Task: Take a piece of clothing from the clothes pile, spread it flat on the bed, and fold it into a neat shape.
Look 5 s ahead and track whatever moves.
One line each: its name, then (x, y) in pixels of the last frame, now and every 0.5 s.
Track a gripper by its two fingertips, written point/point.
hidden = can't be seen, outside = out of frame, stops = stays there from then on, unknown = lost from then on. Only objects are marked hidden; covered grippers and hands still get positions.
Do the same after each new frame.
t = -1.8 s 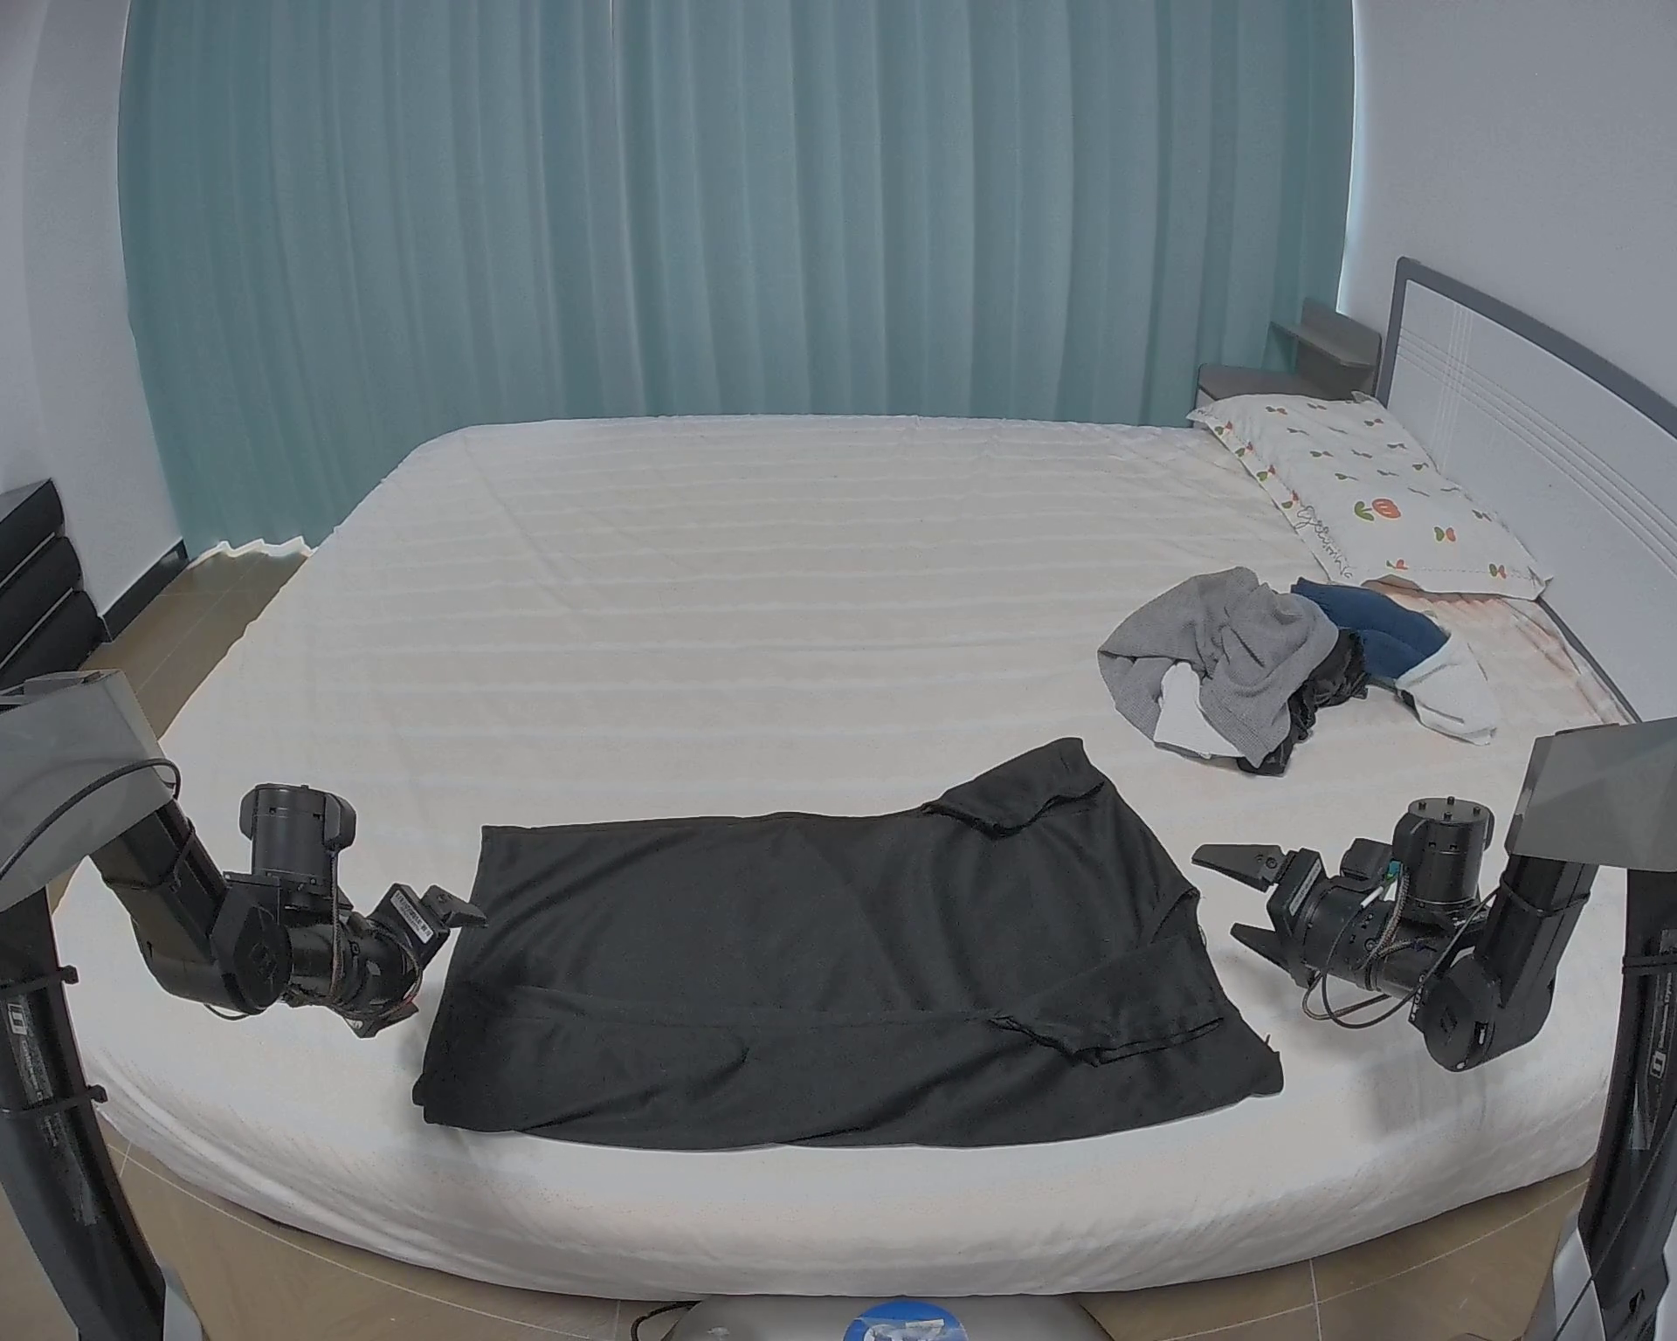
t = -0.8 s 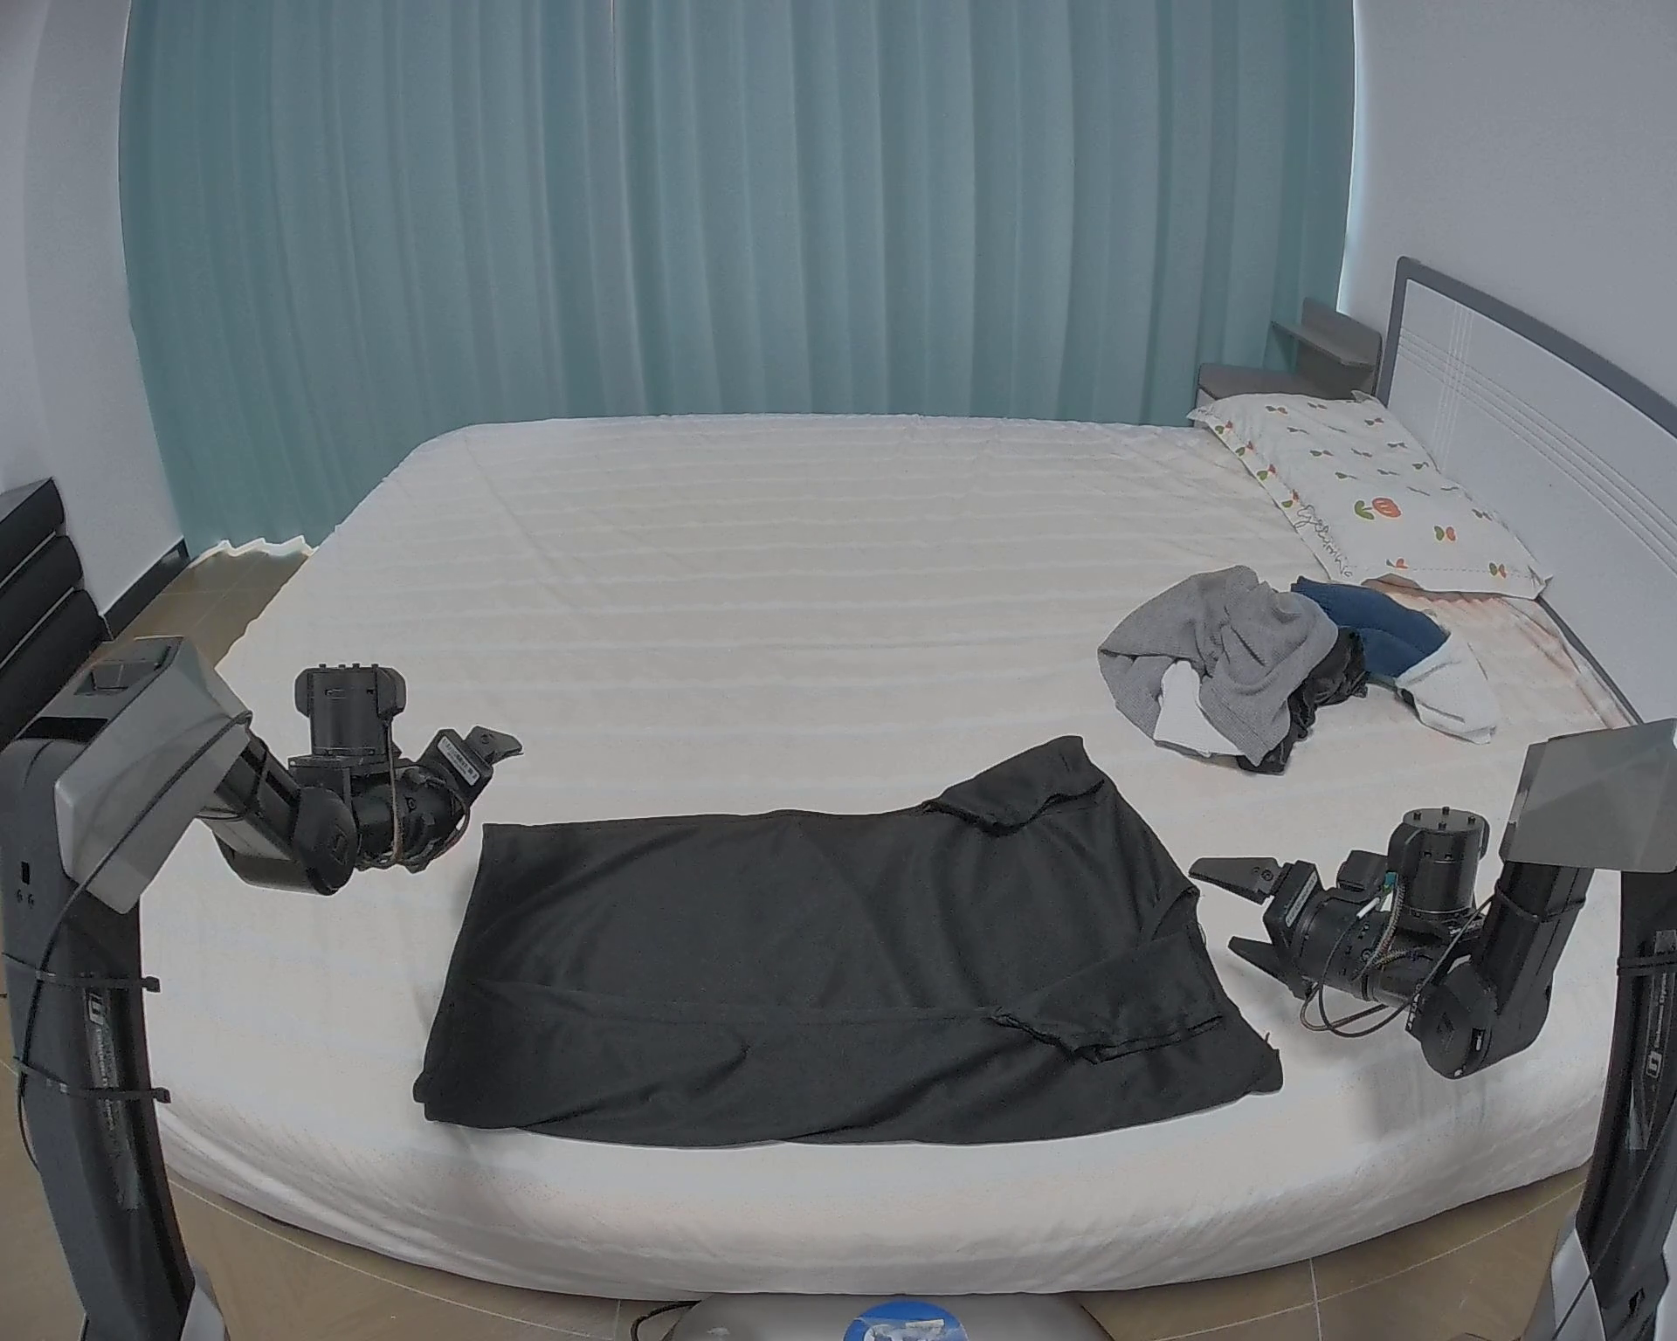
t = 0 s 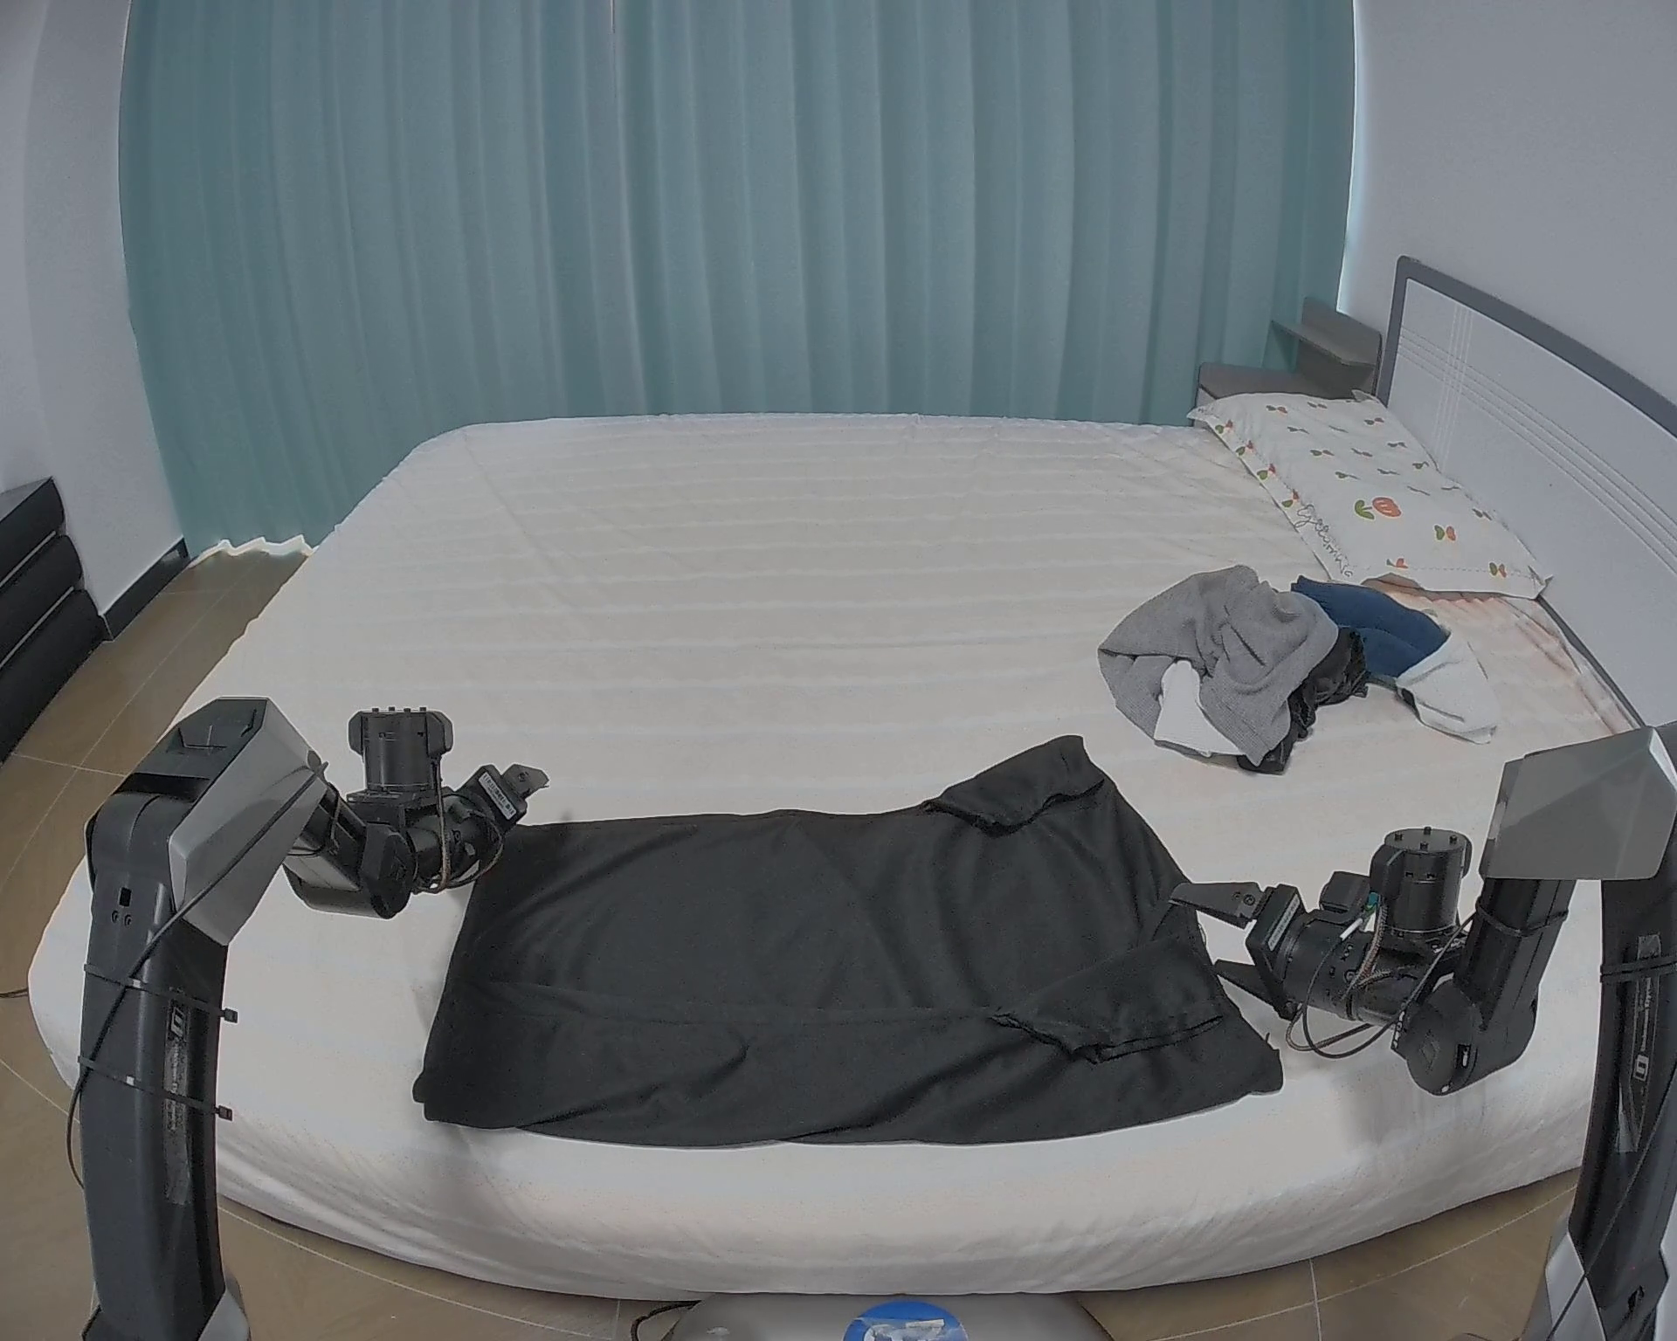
robot's left gripper: (475, 846)/(540, 784) (498, 820)/(502, 816) (496, 823)/(500, 819) (495, 830)/(499, 826) (495, 828)/(498, 824) (494, 823)/(497, 819) (474, 787)/(478, 783) (448, 774)/(451, 770) (436, 775)/(440, 771) (434, 768)/(437, 764) (429, 803)/(433, 799)
robot's right gripper: (1181, 882)/(1220, 952) (1159, 842)/(1200, 909) (1123, 764)/(1188, 808) (1101, 743)/(1171, 782) (1102, 769)/(1140, 794) (1133, 761)/(1136, 764) (1163, 739)/(1167, 742) (1175, 724)/(1178, 727) (1178, 738)/(1182, 741) (1172, 717)/(1176, 720) (1195, 754)/(1199, 756)

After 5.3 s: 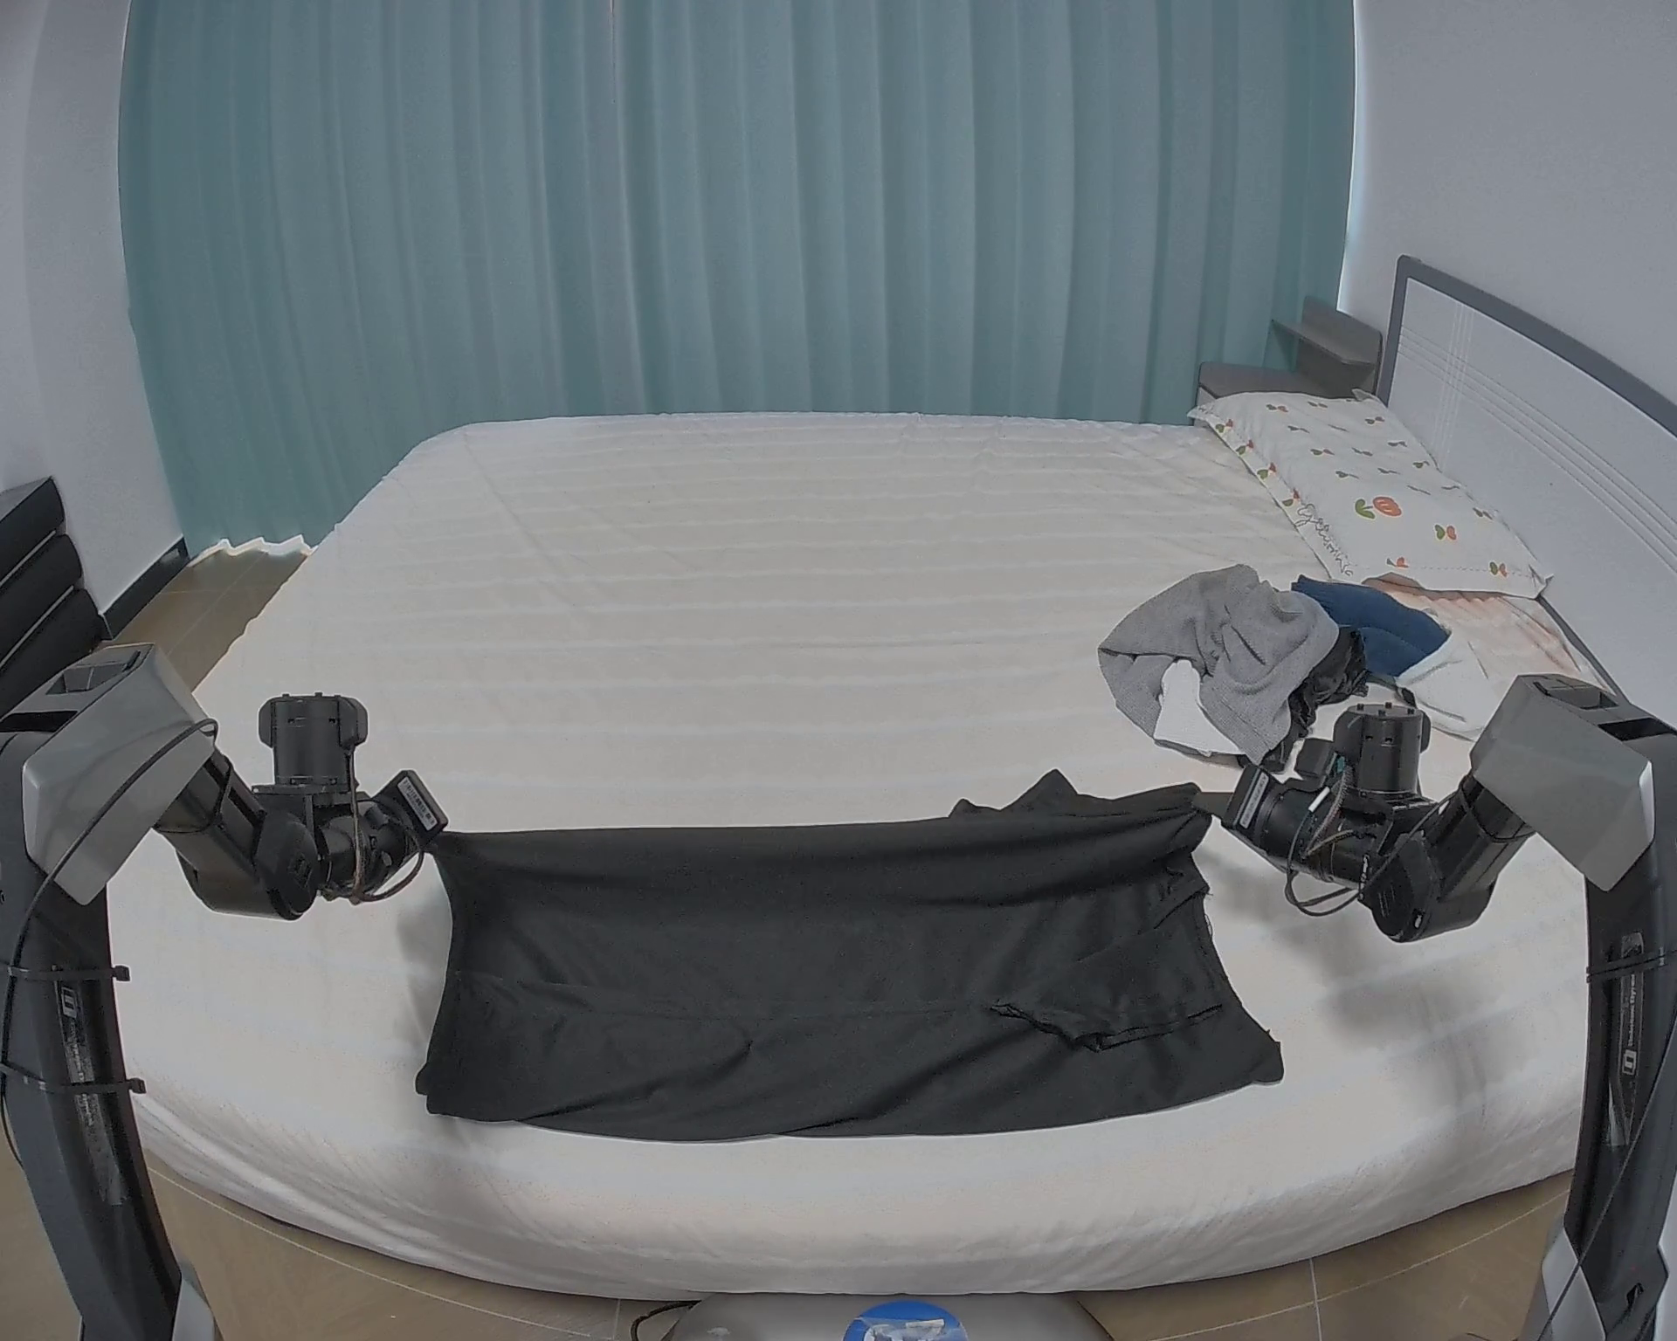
black T-shirt: (846, 966) (857, 998) stops
robot's left gripper: (419, 842)/(423, 839) (417, 932)/(422, 929) (421, 965)/(425, 963) (383, 997)/(463, 948) (379, 938)/(451, 869) (441, 914)/(509, 843) (468, 904)/(483, 890) (469, 908)/(473, 904) (466, 919)/(474, 912) (435, 937)/(494, 857) (433, 937)/(491, 857)
robot's right gripper: (1209, 800)/(1213, 803) (1215, 893)/(1219, 895) (1214, 924)/(1218, 925) (1179, 901)/(1247, 927) (1191, 807)/(1245, 869) (1182, 816)/(1230, 887) (1175, 828)/(1226, 898) (1181, 853)/(1192, 867) (1178, 831)/(1212, 873) (1147, 801)/(1211, 857) (1084, 832)/(1158, 871)

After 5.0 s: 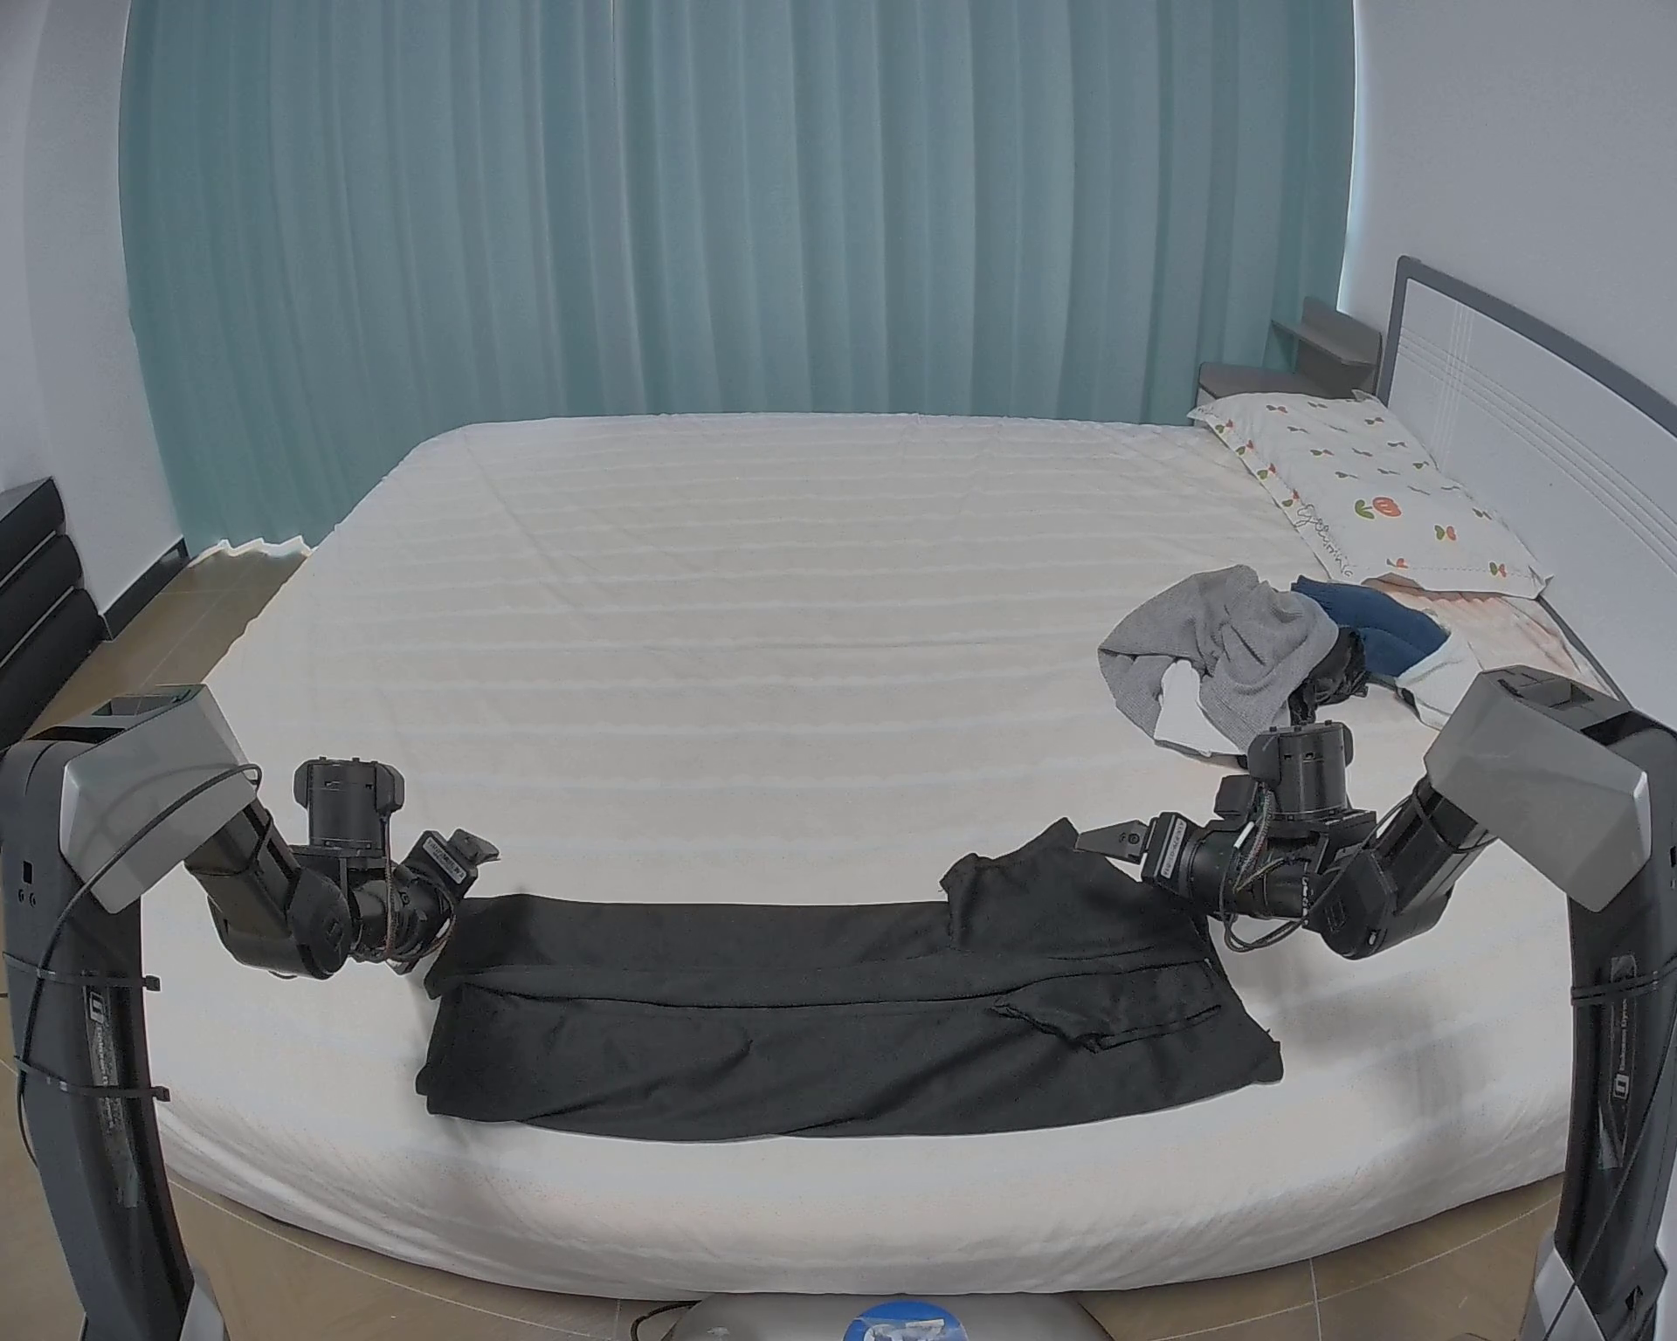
robot's right gripper: (1084, 832)/(1158, 871) (1088, 863)/(1146, 890) (1138, 887)/(1142, 888) (1163, 915)/(1167, 917) (1158, 931)/(1176, 937) (1146, 901)/(1208, 969) (1100, 965)/(1170, 1037) (1096, 962)/(1167, 1030) (1131, 1009)/(1136, 1013) (1128, 1042)/(1133, 1045) (1104, 1059)/(1158, 1090)

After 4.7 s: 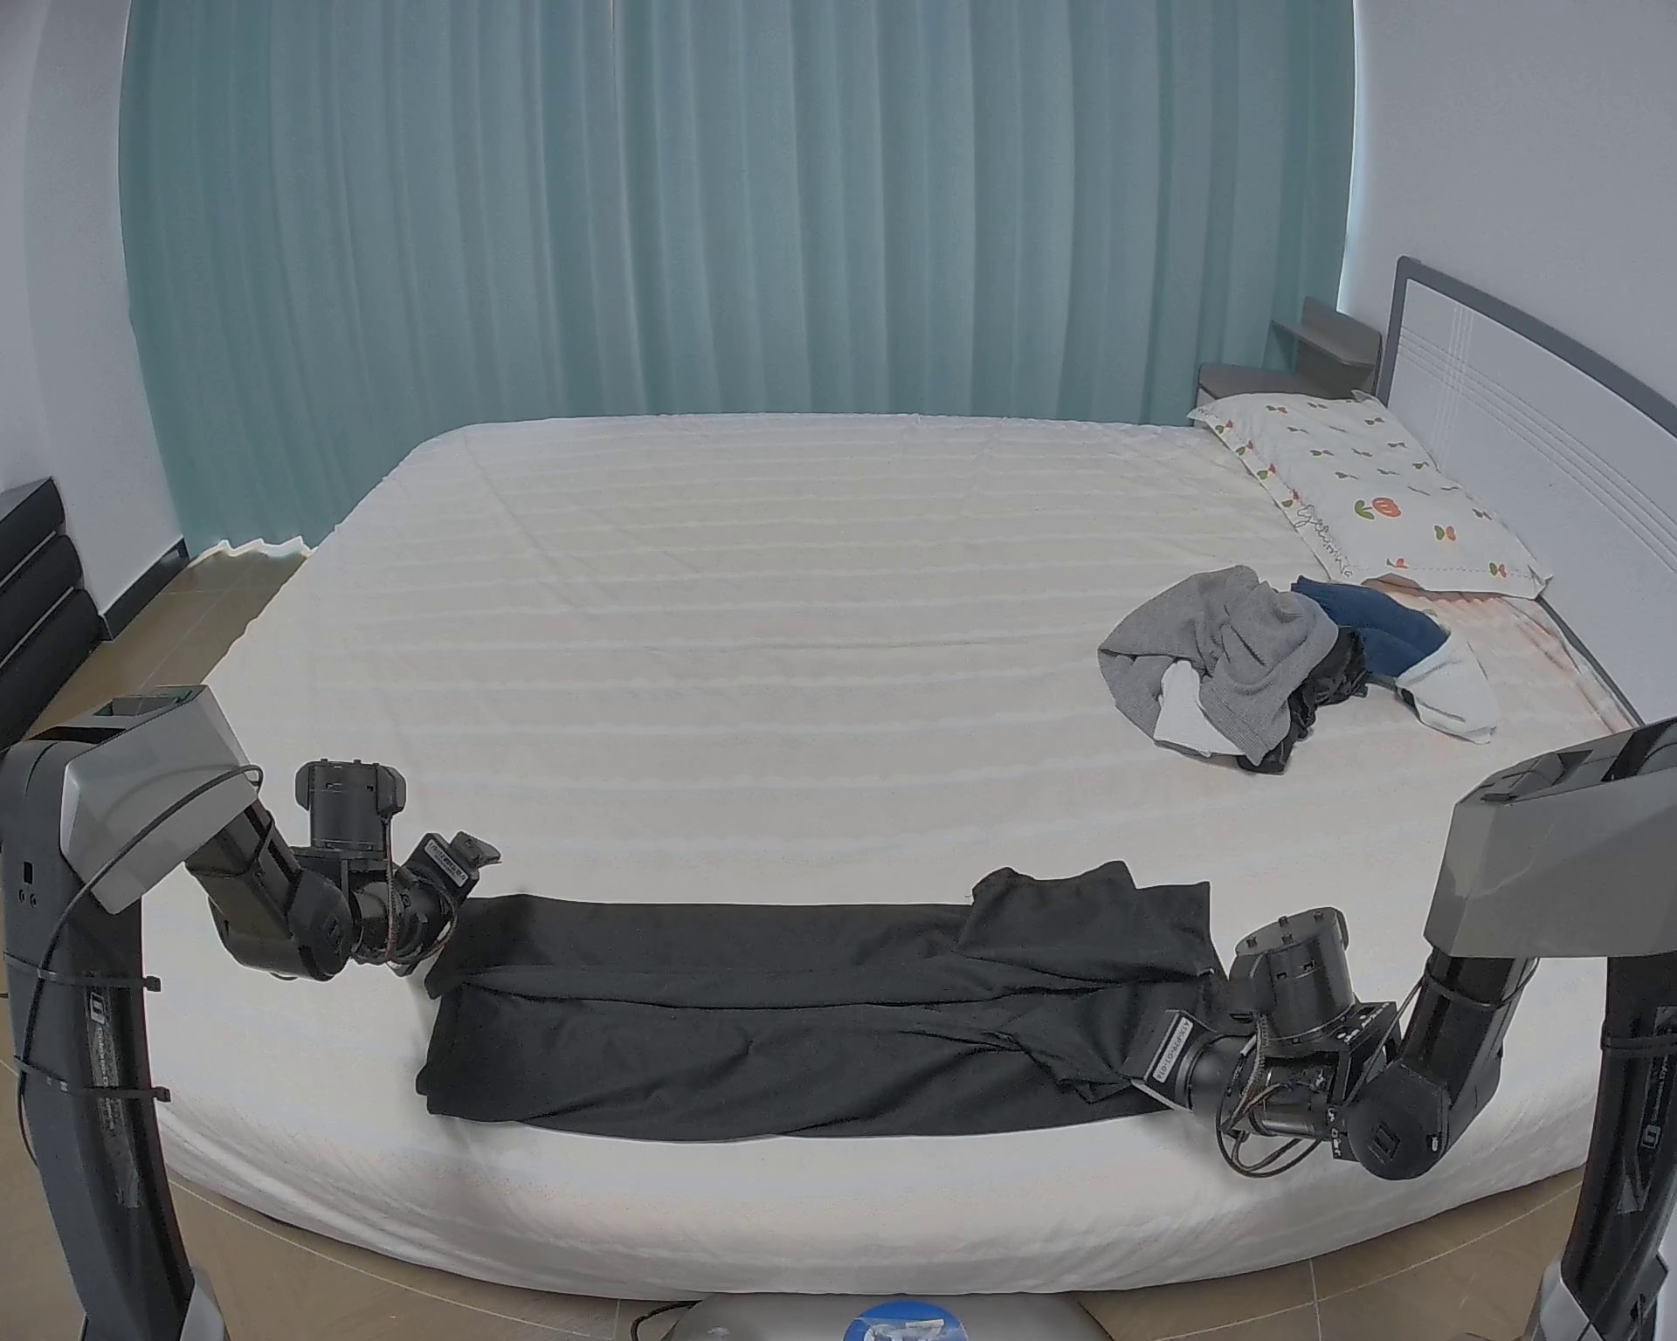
robot's left gripper: (434, 938)/(493, 859) (434, 938)/(493, 859) (434, 939)/(493, 860) (434, 940)/(493, 861) (434, 940)/(493, 861) (434, 940)/(493, 861) (434, 940)/(493, 861) (434, 940)/(494, 862) (434, 940)/(493, 862) (429, 954)/(498, 884) (417, 965)/(488, 901)
robot's right gripper: (1130, 1059)/(1135, 1062) (1097, 1030)/(1183, 1083) (1149, 1013)/(1228, 1070) (1176, 1049)/(1186, 1057) (1186, 1064)/(1191, 1068) (1138, 1043)/(1225, 1051) (1187, 1002)/(1259, 1004) (1150, 1019)/(1222, 1020) (1183, 1042)/(1252, 1048) (1190, 988)/(1241, 1028) (1189, 916)/(1240, 967)

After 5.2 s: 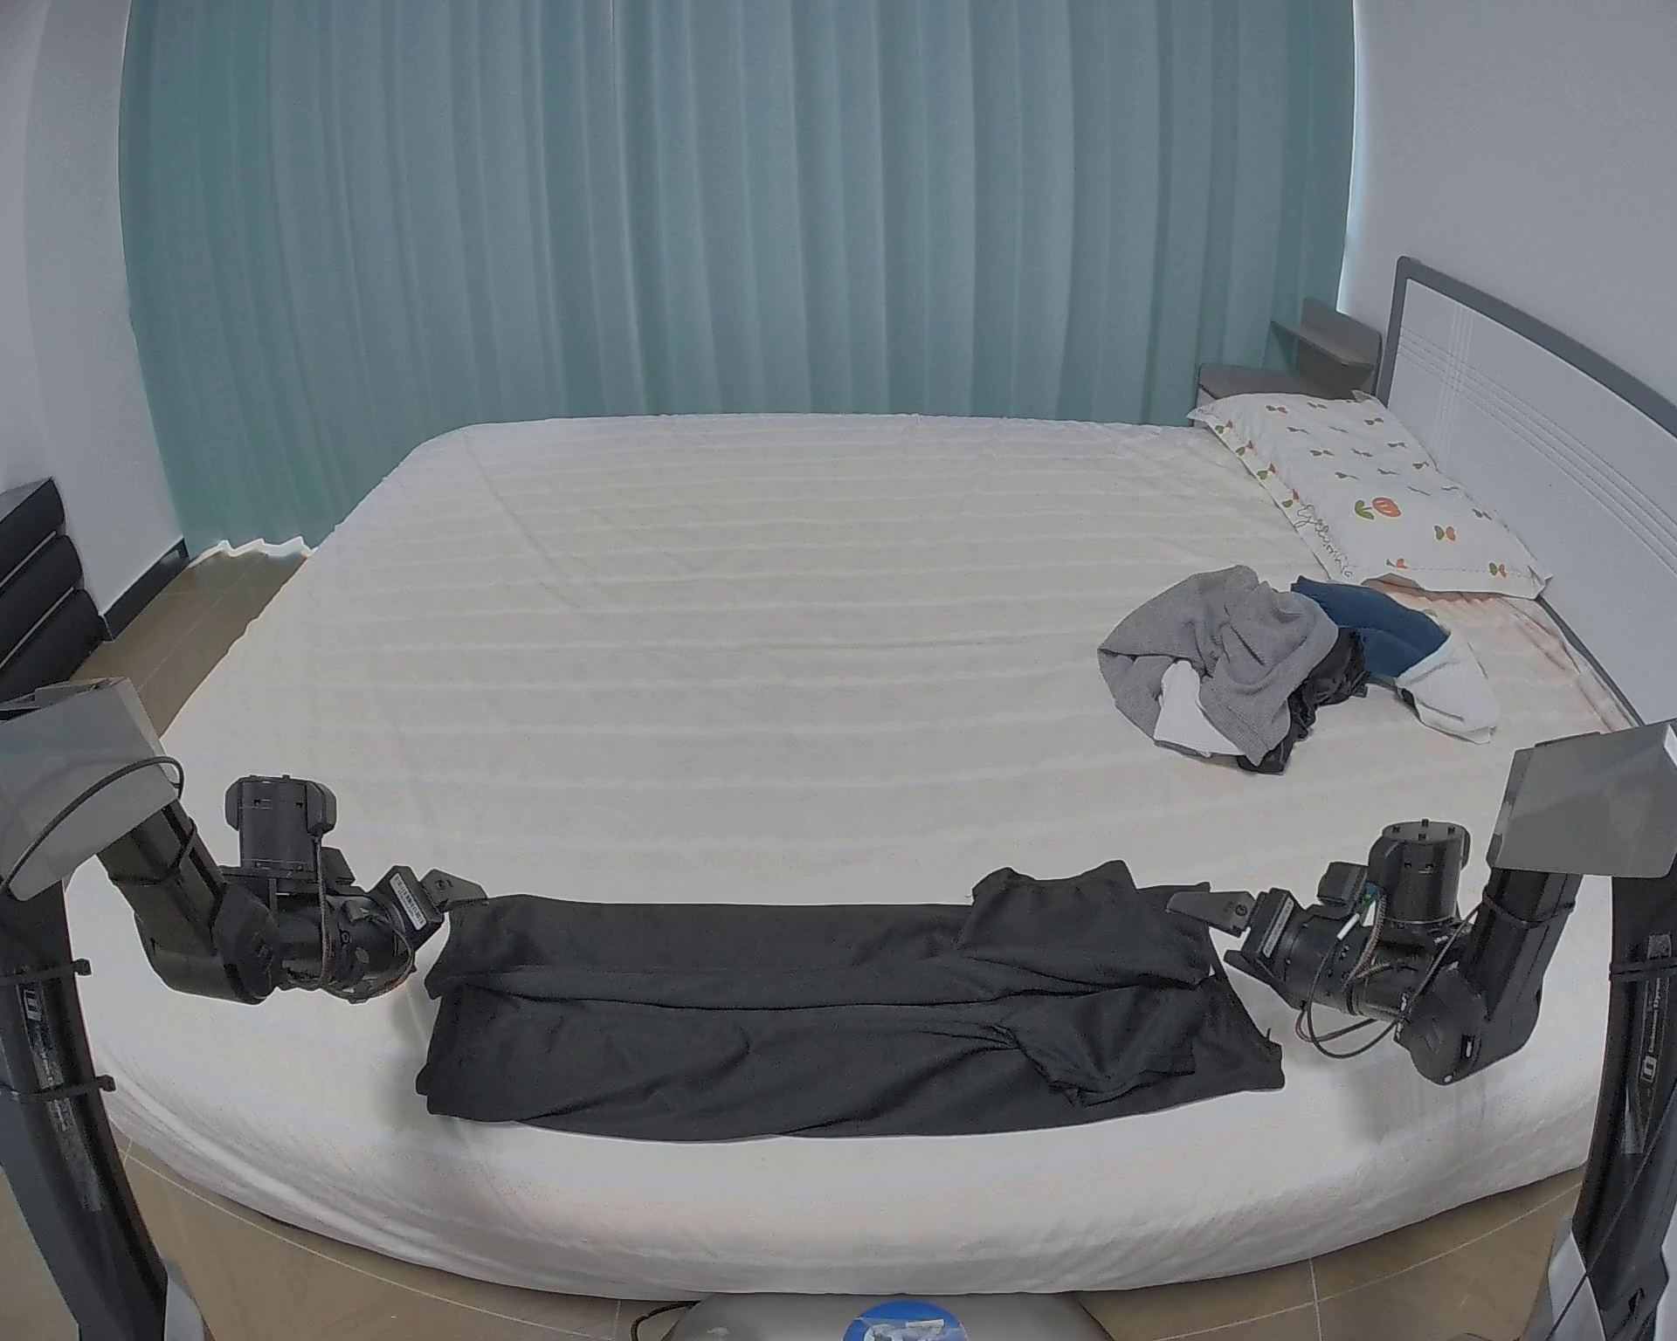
black T-shirt: (854, 1011) (854, 1011) (854, 1011) (854, 1011) (853, 1004) (851, 987) (849, 974) stops
robot's left gripper: (413, 965)/(482, 899) (412, 972)/(481, 906) (412, 986)/(483, 924) (417, 1030)/(497, 987) (423, 1050)/(509, 1017) (423, 1042)/(507, 1004) (433, 1041)/(519, 1000) (459, 1040)/(465, 1038) (427, 1050)/(469, 1037) (409, 1006)/(488, 950) (431, 941)/(517, 898)
robot's right gripper: (1170, 885)/(1223, 938) (1160, 925)/(1169, 930) (1171, 935)/(1207, 952) (1188, 926)/(1242, 983) (1202, 955)/(1248, 1020) (1195, 969)/(1243, 1033) (1194, 971)/(1242, 1035) (1195, 973)/(1243, 1037) (1195, 973)/(1243, 1037) (1207, 955)/(1253, 1021) (1210, 958)/(1256, 1025)

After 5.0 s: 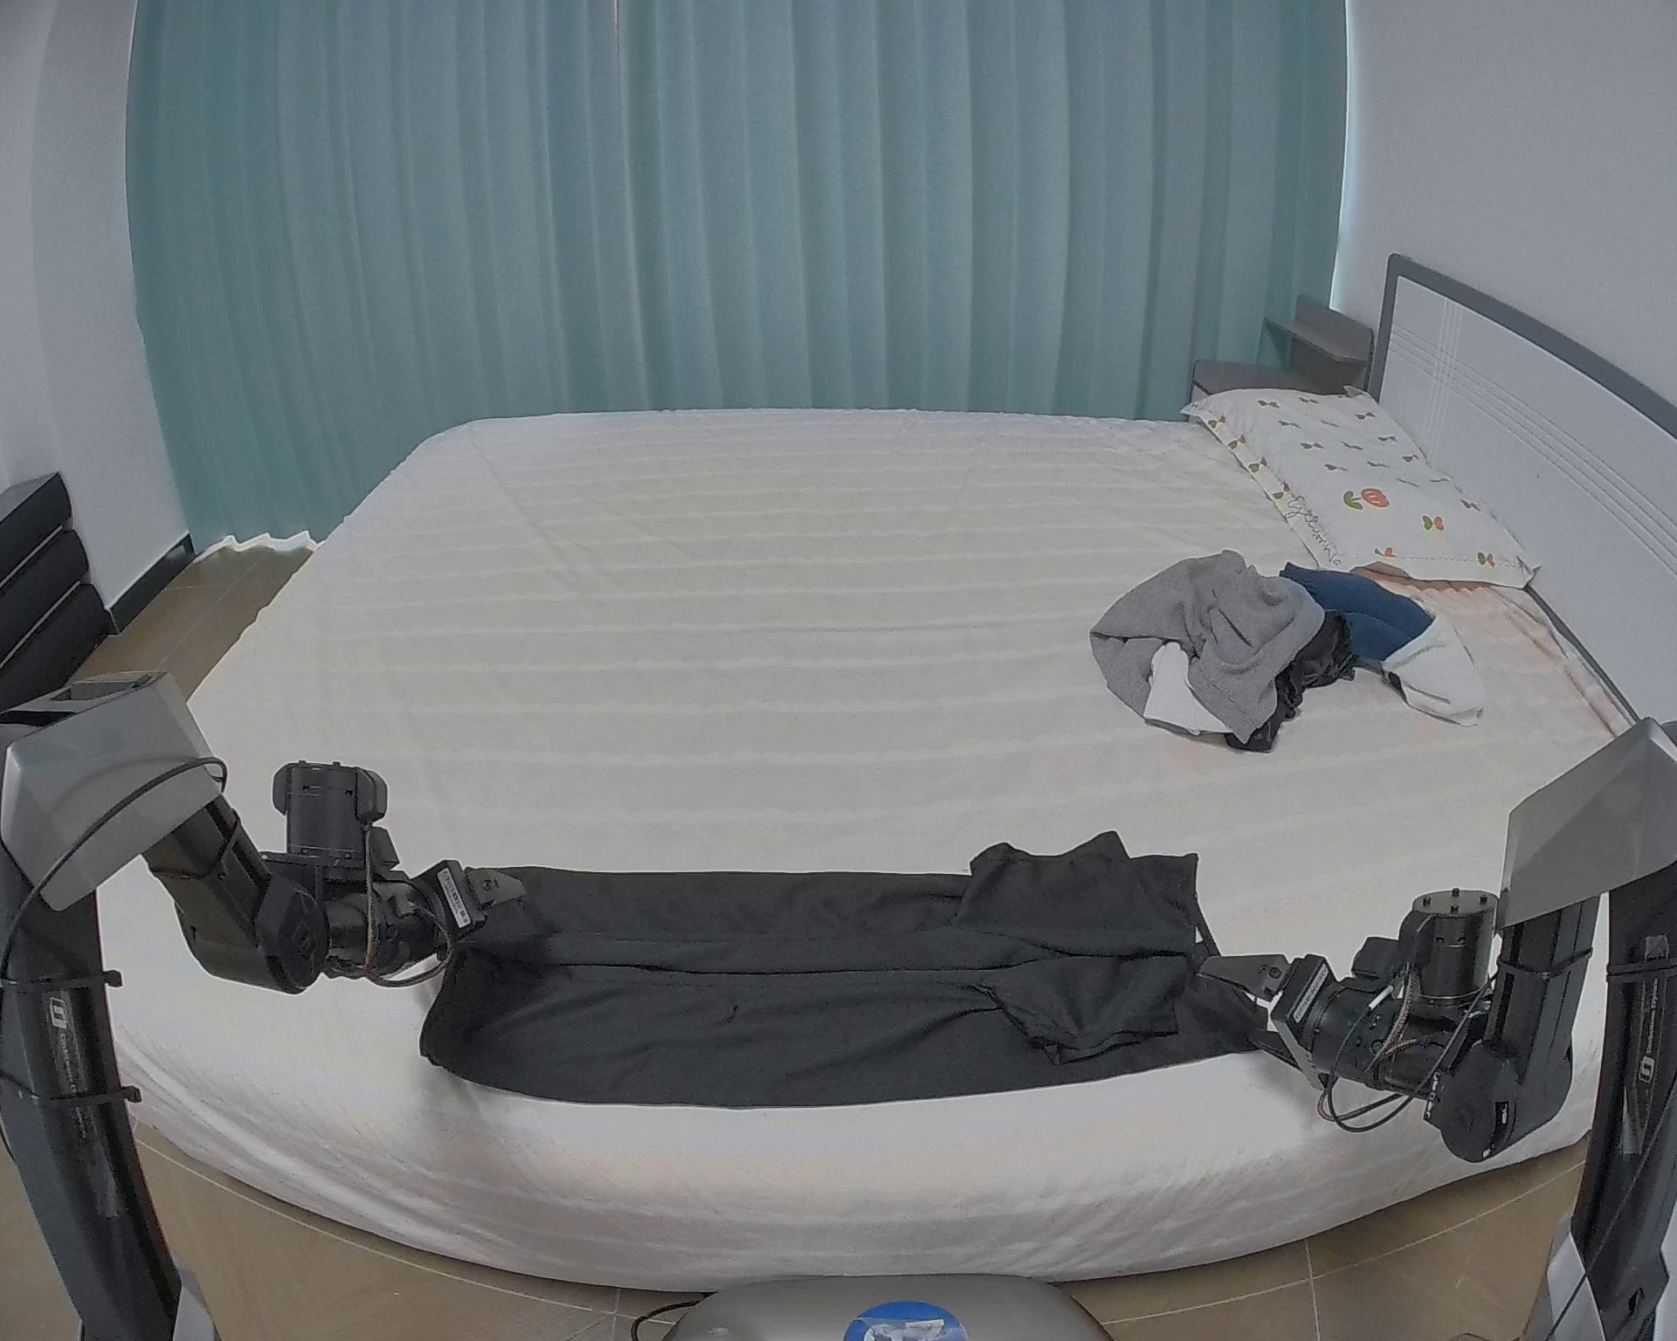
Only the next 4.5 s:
black T-shirt: (838, 977) (838, 977) (838, 977) (836, 977) (837, 966) (839, 952) (836, 935) (806, 934) (759, 928) (702, 919)
robot's left gripper: (431, 941)/(517, 898) (440, 964)/(528, 926) (459, 967)/(539, 937) (484, 953)/(491, 951) (480, 943)/(487, 940) (484, 926)/(491, 922) (517, 883)/(523, 879) (521, 855)/(528, 850) (605, 848)/(613, 844) (698, 842)/(707, 838)
robot's right gripper: (1210, 958)/(1256, 1025) (1201, 971)/(1248, 1036) (1200, 973)/(1247, 1037) (1200, 971)/(1247, 1036) (1229, 938)/(1269, 1009) (1267, 891)/(1297, 969) (1262, 899)/(1293, 976) stops

